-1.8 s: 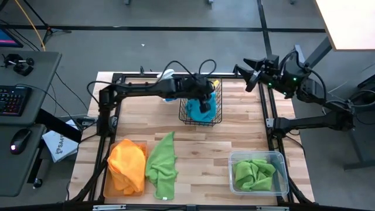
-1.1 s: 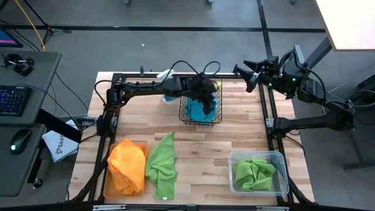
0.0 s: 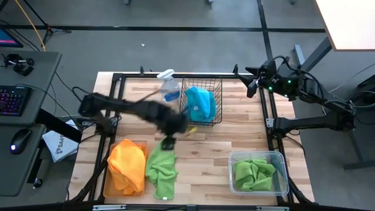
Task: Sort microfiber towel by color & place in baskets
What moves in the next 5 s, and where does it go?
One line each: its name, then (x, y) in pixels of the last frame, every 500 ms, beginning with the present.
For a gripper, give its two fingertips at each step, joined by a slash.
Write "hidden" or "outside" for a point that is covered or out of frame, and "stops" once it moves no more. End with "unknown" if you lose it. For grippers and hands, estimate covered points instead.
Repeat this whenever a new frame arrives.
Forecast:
green microfiber towel: (162, 168) (162, 169) (165, 167) (181, 144) (191, 125) (198, 125) (212, 123) (227, 120) (252, 141) (264, 160) (261, 171)
robot's left gripper: (176, 130)/(175, 140) (162, 152)/(162, 162) (163, 157)/(163, 158) (176, 129)/(176, 129) (180, 118)/(180, 118) (184, 117)/(184, 117) (188, 112)/(188, 113) (166, 96)/(169, 102) (169, 94)/(173, 100) stops
robot's right gripper: (238, 76)/(245, 69) (238, 77)/(245, 70) (238, 77)/(245, 71) (219, 102)/(220, 93) (194, 114)/(194, 102) (189, 120)/(189, 109) (192, 113)/(192, 113) (233, 116)/(232, 115) (279, 128)/(279, 128) (267, 152)/(267, 152) (267, 178)/(267, 178)

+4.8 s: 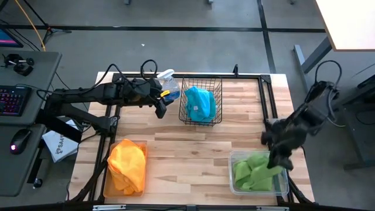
robot's left gripper: (169, 95)/(173, 100) (170, 92)/(174, 97) (171, 91)/(174, 96) (173, 88)/(176, 93) (174, 88)/(177, 94) (167, 94)/(167, 95) (155, 106)/(155, 106) stops
robot's right gripper: (269, 167)/(269, 167) (247, 169)/(247, 169) (250, 170)/(251, 170) (251, 178)/(255, 174) (251, 159)/(251, 153) (241, 102)/(241, 101) (228, 103)/(228, 103) (231, 114)/(231, 114) (243, 114)/(243, 114) (242, 116)/(242, 116) (237, 122)/(237, 122)

